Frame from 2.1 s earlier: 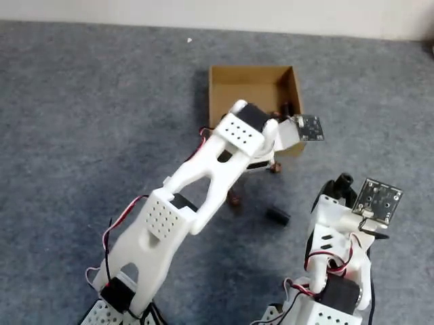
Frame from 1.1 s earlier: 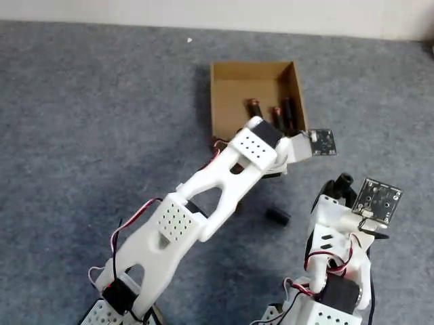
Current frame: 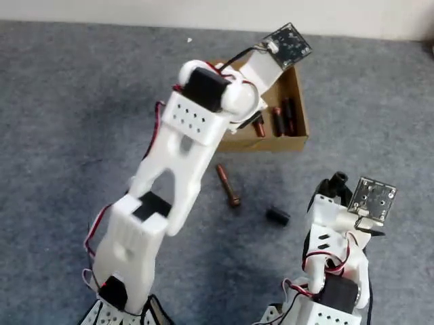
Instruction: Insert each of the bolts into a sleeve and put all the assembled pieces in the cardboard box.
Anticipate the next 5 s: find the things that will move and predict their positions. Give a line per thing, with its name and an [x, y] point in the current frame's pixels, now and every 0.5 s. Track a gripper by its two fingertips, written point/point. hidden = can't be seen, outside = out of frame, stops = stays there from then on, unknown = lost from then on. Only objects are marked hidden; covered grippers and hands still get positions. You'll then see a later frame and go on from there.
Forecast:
copper bolt: hidden hidden [189, 129] [181, 129] [196, 135] [195, 132] [198, 135] [206, 142] [207, 148] [221, 159] [249, 155]
black sleeve: [338, 182] [315, 179] [288, 179] [241, 176] [207, 174] [206, 175] [206, 175] hidden hidden [225, 169] [248, 158]
left gripper: [233, 110]/[240, 117] [207, 124]/[214, 131] [183, 129]/[192, 134] [177, 130]/[189, 131] [192, 137]/[204, 139] [191, 134]/[203, 135] [194, 135]/[207, 137] [203, 142]/[215, 144] [204, 148]/[216, 150] [202, 157]/[216, 163] [195, 160]/[211, 167]
right gripper: [327, 179]/[344, 186] [305, 179]/[324, 183] [279, 179]/[297, 181] [233, 180]/[249, 173] [200, 181]/[215, 168] [198, 181]/[213, 168] [199, 181]/[213, 168] [200, 181]/[214, 169] [201, 181]/[216, 169] [213, 173]/[230, 161] [239, 154]/[259, 151]

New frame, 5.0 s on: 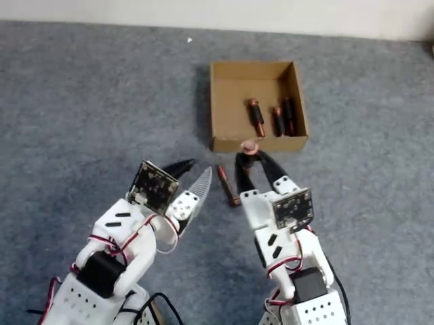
copper bolt: [249, 155] [263, 134] [271, 121] [274, 113] [272, 118] [271, 122] stops
black sleeve: [248, 158] [262, 137] [270, 122] [274, 113] hidden hidden hidden [267, 129] stops
copper bolt with black sleeve: [257, 117] [257, 117] [257, 117] [257, 117] [257, 117] [257, 117] [250, 117] [241, 118] [235, 119] [229, 121] [224, 122]
left gripper: [195, 160]/[211, 167] [192, 153]/[207, 159] [191, 150]/[205, 156] [191, 150]/[205, 156] [191, 151]/[206, 156] [191, 151]/[206, 157] [190, 151]/[205, 156] [189, 150]/[203, 155] [186, 148]/[199, 153] [183, 147]/[195, 151] [180, 146]/[191, 149]
right gripper: [239, 154]/[259, 151] [252, 136]/[273, 128] [261, 123]/[279, 116] [267, 114]/[281, 110] [268, 116]/[285, 113] [270, 117]/[288, 115] [275, 128]/[292, 126] [279, 144]/[295, 141] [276, 170]/[291, 165] [272, 197]/[287, 189] [271, 218]/[285, 208]

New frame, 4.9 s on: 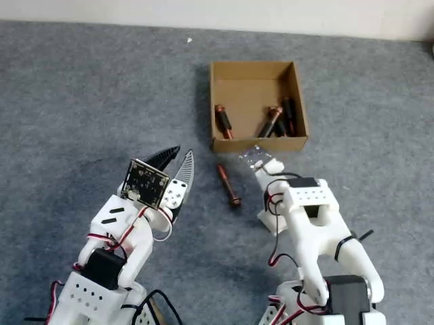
copper bolt: [229, 186] [229, 186] [229, 186] [229, 186] [229, 186] [218, 191] [205, 198] [203, 200] [203, 200] [210, 200] hidden
left gripper: [180, 146]/[191, 149] [180, 146]/[192, 150] [176, 148]/[187, 152] [213, 159]/[224, 165] [219, 172]/[233, 181] [208, 175]/[222, 186] [194, 177]/[209, 188] [192, 178]/[199, 193] [196, 181]/[196, 200] [206, 187]/[203, 204] [210, 191]/[207, 204]
right gripper: [269, 218]/[284, 208] [276, 217]/[288, 211] [284, 213]/[298, 213] [300, 211]/[313, 213] stops

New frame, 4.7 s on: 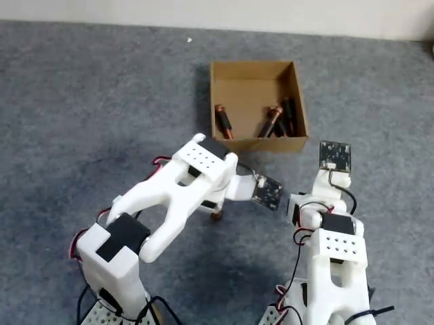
copper bolt: [214, 200] hidden hidden hidden hidden [205, 128] [219, 134] [225, 140] [229, 145] [231, 149] [234, 158]
black sleeve: hidden hidden hidden hidden [299, 188] [254, 174] [235, 179] [233, 182] [234, 183] [235, 182] [241, 179]
left gripper: [212, 191]/[207, 206] [209, 190]/[207, 203] [207, 190]/[207, 201] [205, 181]/[209, 190] [204, 144]/[214, 149] [202, 132]/[214, 135] [216, 134]/[228, 137] [222, 140]/[234, 143] [226, 146]/[237, 149] [228, 149]/[240, 151] [231, 155]/[245, 157]
right gripper: [301, 211]/[315, 212] [304, 211]/[318, 213] [307, 211]/[321, 213] [308, 207]/[322, 210] [292, 188]/[308, 189] [245, 175]/[263, 170] [226, 182]/[243, 173] [224, 185]/[241, 174] [225, 186]/[241, 175] [227, 185]/[243, 174] [233, 180]/[250, 170]

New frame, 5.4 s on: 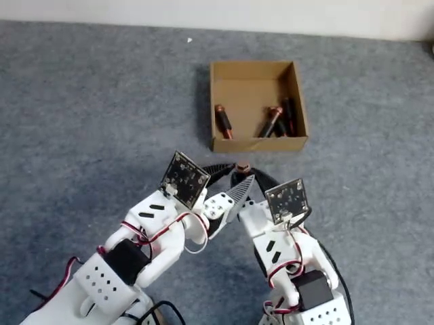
copper bolt: [242, 174] [251, 172] [260, 170] [262, 169] [265, 147] [263, 128] [258, 112] [255, 125] stops
black sleeve: [241, 179] [250, 176] [259, 173] [262, 173] [266, 152] [264, 130] [258, 108] [258, 121] stops
left gripper: [235, 165]/[254, 175] [212, 156]/[225, 164] [190, 147]/[196, 153] [149, 146]/[151, 149] [146, 154]/[149, 157] [145, 158]/[148, 160] [145, 158]/[148, 160] [145, 159]/[148, 161] [145, 159]/[148, 161] [140, 160]/[143, 162] [114, 165]/[118, 166]
right gripper: [233, 177]/[252, 169] [242, 172]/[261, 166] [251, 167]/[270, 162] [254, 169]/[272, 164] [257, 150]/[274, 146] [255, 131]/[272, 126] [251, 110]/[267, 106] [256, 115]/[275, 110] [268, 136]/[282, 133] [269, 165]/[277, 164] [269, 171]/[274, 171]

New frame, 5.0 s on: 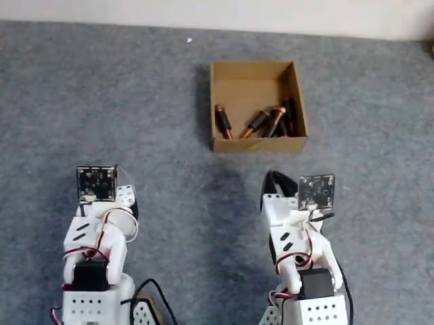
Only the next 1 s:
left gripper: [114, 165]/[118, 166] [114, 191]/[118, 191] [114, 217]/[118, 217]
right gripper: [269, 171]/[274, 171] [273, 201]/[278, 200] [277, 231]/[281, 230]

